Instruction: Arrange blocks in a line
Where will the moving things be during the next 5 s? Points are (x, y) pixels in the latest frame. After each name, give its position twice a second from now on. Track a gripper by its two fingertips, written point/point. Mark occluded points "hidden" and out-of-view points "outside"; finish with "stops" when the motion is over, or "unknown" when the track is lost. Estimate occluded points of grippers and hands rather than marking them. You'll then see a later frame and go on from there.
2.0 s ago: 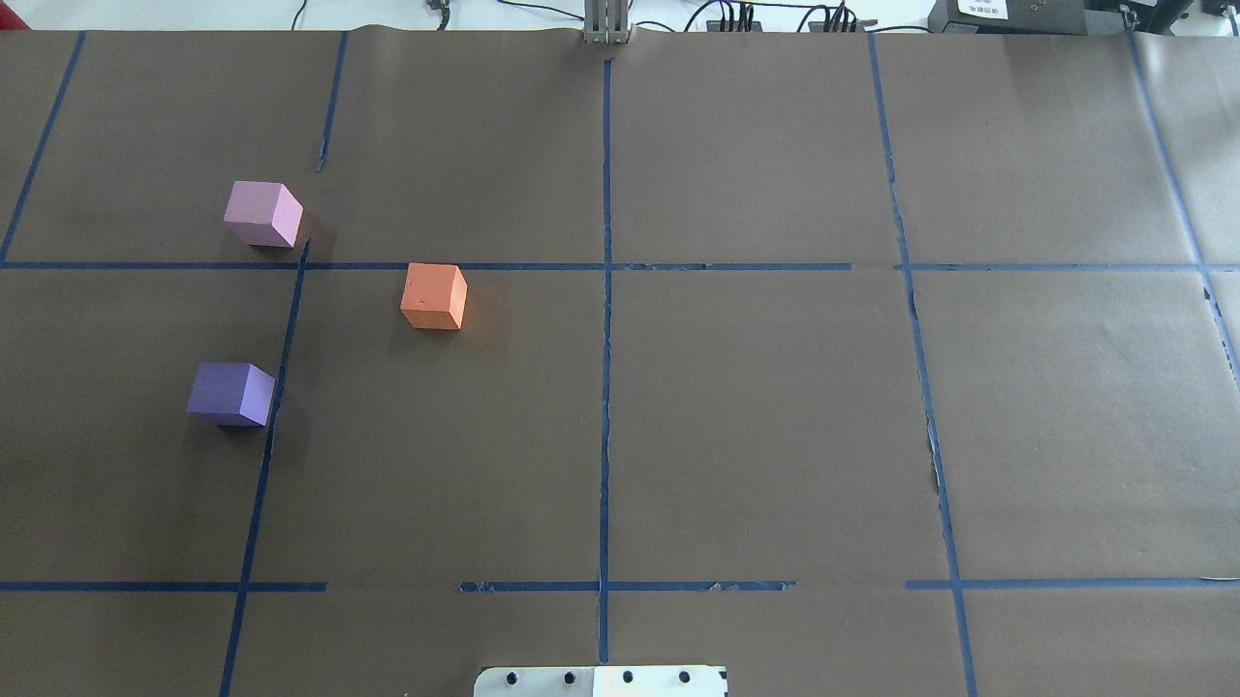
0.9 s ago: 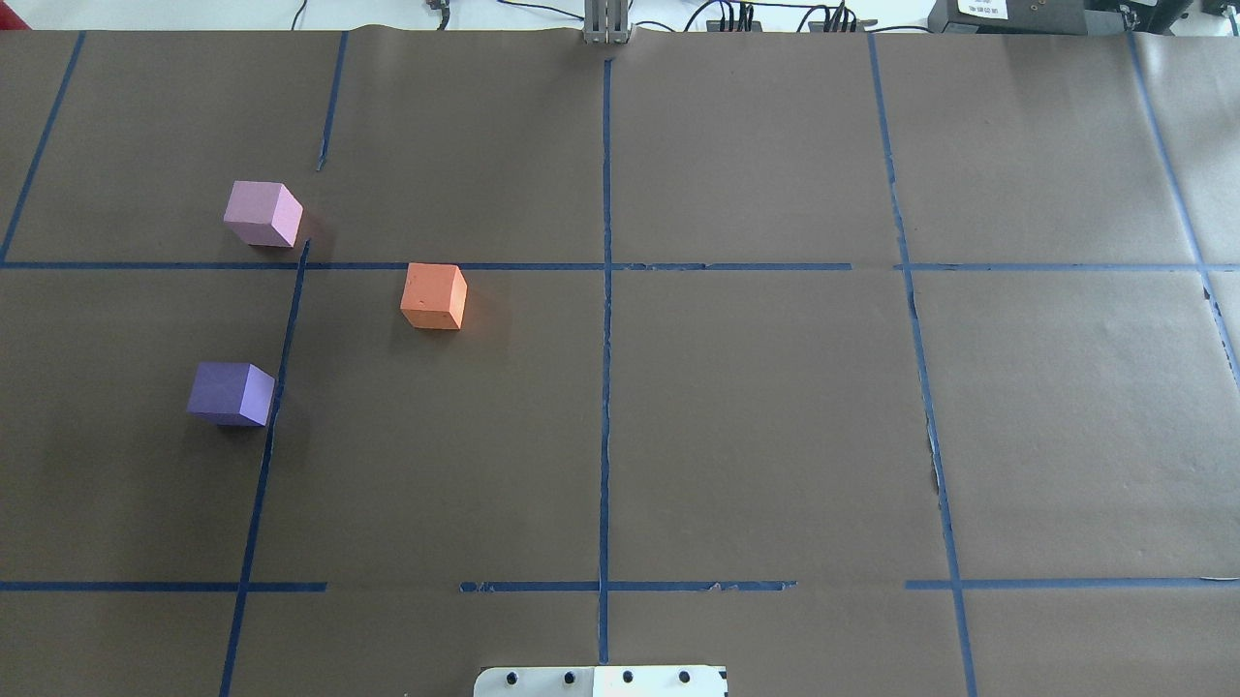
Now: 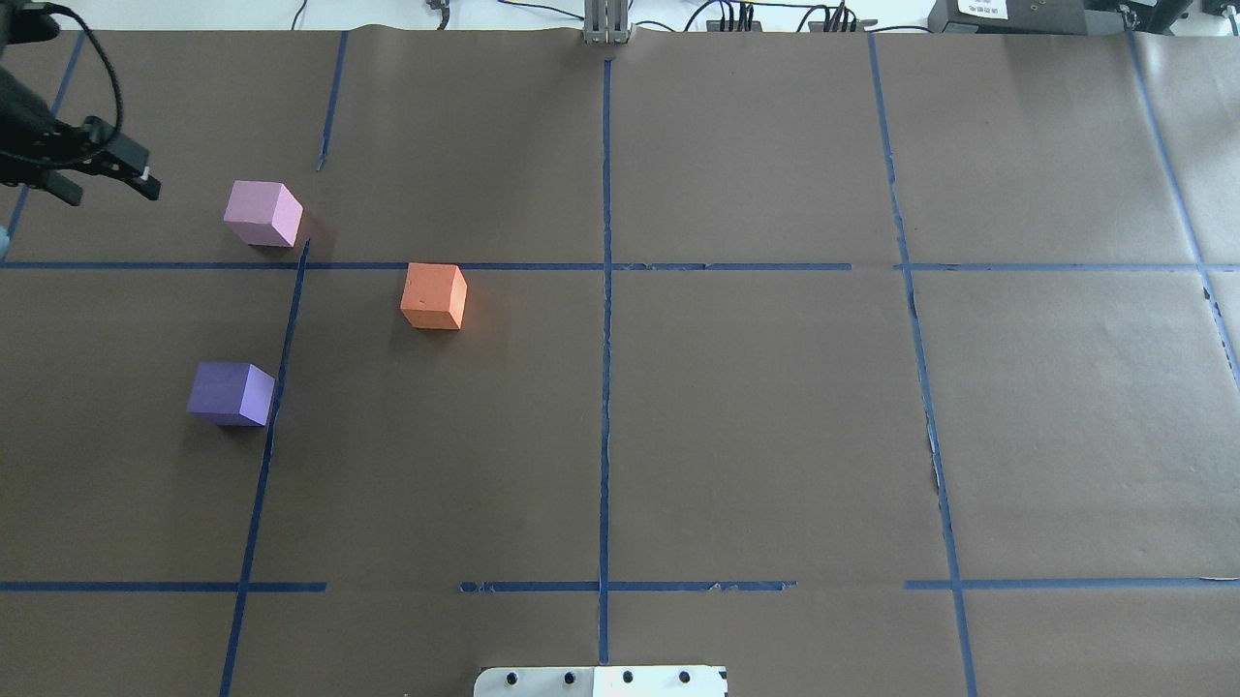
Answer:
orange block: (434, 296) (434, 296) (434, 296) (434, 296) (434, 296) (434, 296) (434, 296) (434, 296) (434, 296) (417, 293) (344, 279)
robot's left gripper: (147, 201)/(218, 197) (294, 225)/(361, 217) (349, 248)/(416, 241) (387, 291)/(456, 291) (401, 300)/(471, 310) (389, 285)/(457, 299) (391, 284)/(459, 296) (395, 286)/(462, 298) (401, 294)/(462, 305) (413, 297)/(453, 304) (368, 261)/(408, 265)

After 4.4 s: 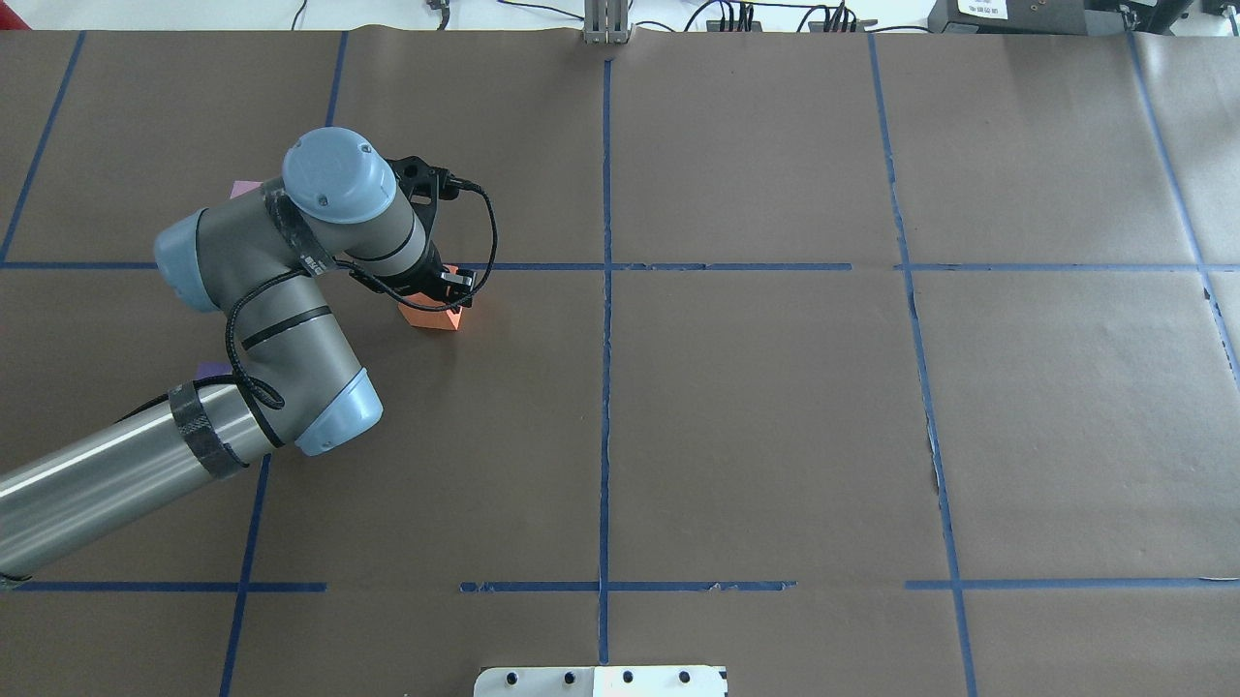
orange block: (432, 296) (359, 282) (285, 267) (218, 254) (229, 267) (240, 280) (245, 286) stops
robot's left gripper: (412, 298)/(455, 306) (386, 266)/(426, 271) (270, 248)/(312, 249) (200, 262)/(241, 261) (200, 270)/(241, 269) (222, 285)/(262, 285) (228, 290)/(267, 291) (228, 294)/(269, 294) (225, 297)/(271, 297) (218, 296)/(275, 297) (206, 282)/(275, 286)

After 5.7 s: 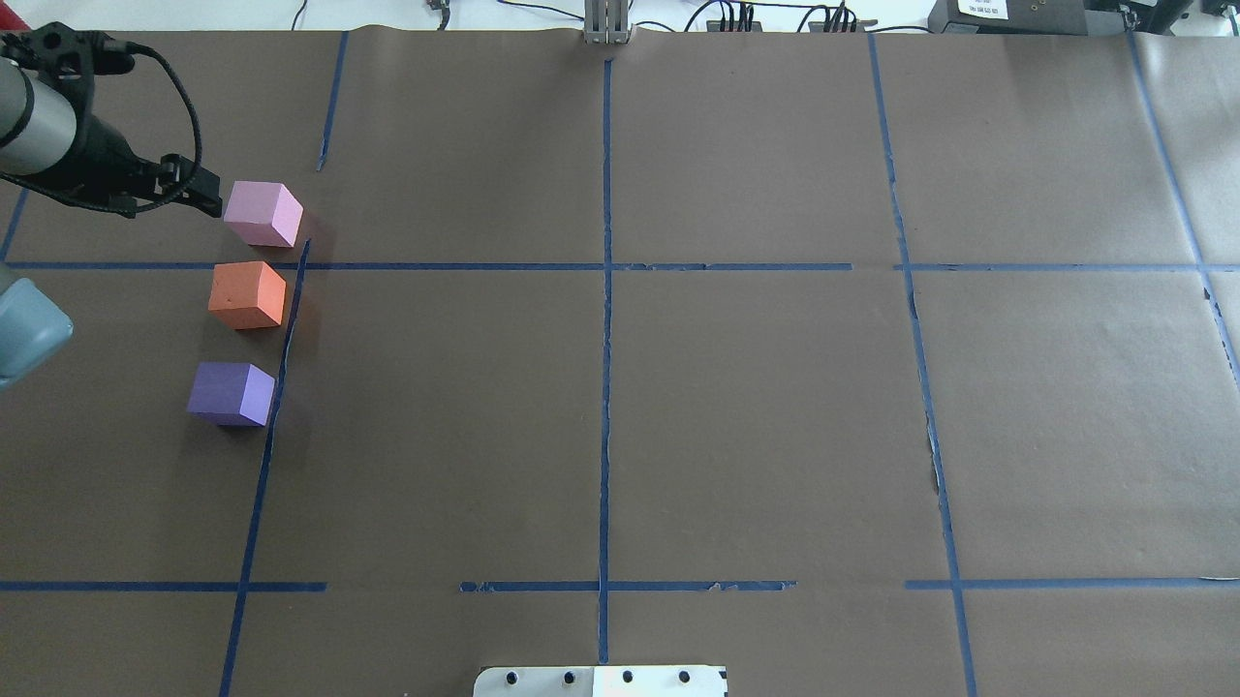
robot's left gripper: (119, 196)/(201, 196) (45, 174)/(128, 183) outside outside outside outside outside stops

